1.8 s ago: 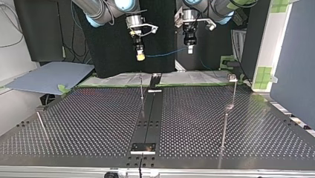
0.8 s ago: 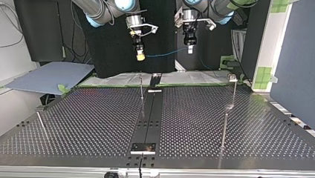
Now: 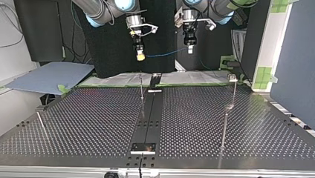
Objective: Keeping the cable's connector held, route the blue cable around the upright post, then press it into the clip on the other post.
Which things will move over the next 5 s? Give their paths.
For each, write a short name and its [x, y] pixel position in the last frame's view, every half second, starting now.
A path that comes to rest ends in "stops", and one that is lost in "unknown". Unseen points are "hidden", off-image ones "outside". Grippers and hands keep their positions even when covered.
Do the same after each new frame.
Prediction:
blue cable with connector: [185, 49] [185, 49] [185, 49] [185, 49] [185, 49] [186, 48] [188, 45] [187, 46] [188, 49] [192, 56] [202, 73]
robot's left gripper: [190, 51] [190, 51] [190, 51] [190, 51] [189, 51] [191, 51] [194, 48] [193, 48] [192, 53] [199, 59] [215, 79]
robot's right gripper: [141, 57] [141, 57] [141, 57] [141, 57] [141, 57] [141, 57] [143, 51] [141, 52] [145, 60] [143, 68] [143, 80]

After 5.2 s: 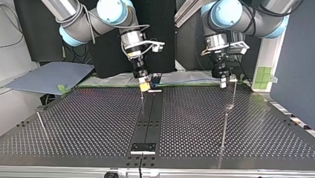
blue cable with connector: [207, 79] [217, 91] [221, 105] [225, 122] [226, 136] [224, 143] [222, 143] [218, 139] [215, 135] [211, 129] [206, 123]
robot's left gripper: [223, 85] [240, 99] [249, 111] [253, 131] [272, 154] [267, 153] [252, 146] [246, 138] [239, 130] [233, 125] [226, 126]
robot's right gripper: [146, 85] [147, 99] [146, 115] [151, 126] [155, 131] [153, 133] [151, 132] [152, 127] [156, 118] [158, 106] [157, 95]

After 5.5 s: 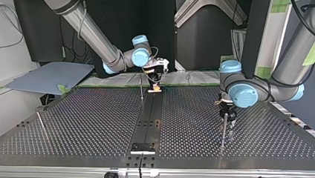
blue cable with connector: [202, 117] [199, 113] [196, 110] [195, 107] [194, 106] [195, 105] [196, 104] [196, 102] [197, 101] [198, 99] [198, 98]
robot's right gripper: [157, 86] [157, 82] [156, 73] [152, 64] [145, 59] [141, 59] [136, 56] [133, 57] [130, 54] [129, 65] [124, 69]

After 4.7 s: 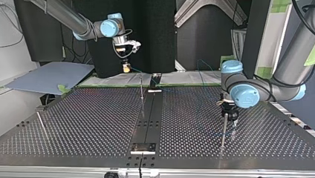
robot's left gripper: [230, 122] [230, 122] [230, 122] [231, 121] [231, 117] [237, 115] [236, 113] [234, 114] [231, 114] [231, 115] [229, 112]

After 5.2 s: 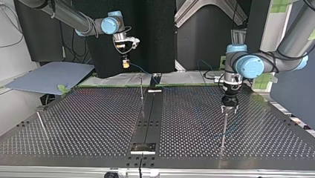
robot's left gripper: [229, 111] [230, 107] [231, 103] [232, 100] [232, 98] [232, 92] [247, 97] [255, 106] [252, 113] [246, 113] [242, 113]

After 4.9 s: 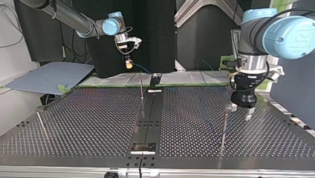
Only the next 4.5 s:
robot's left gripper: [241, 113] [240, 113] [240, 112] [240, 112] [240, 111] [240, 111] [229, 110] [209, 110] [201, 110] [201, 116]

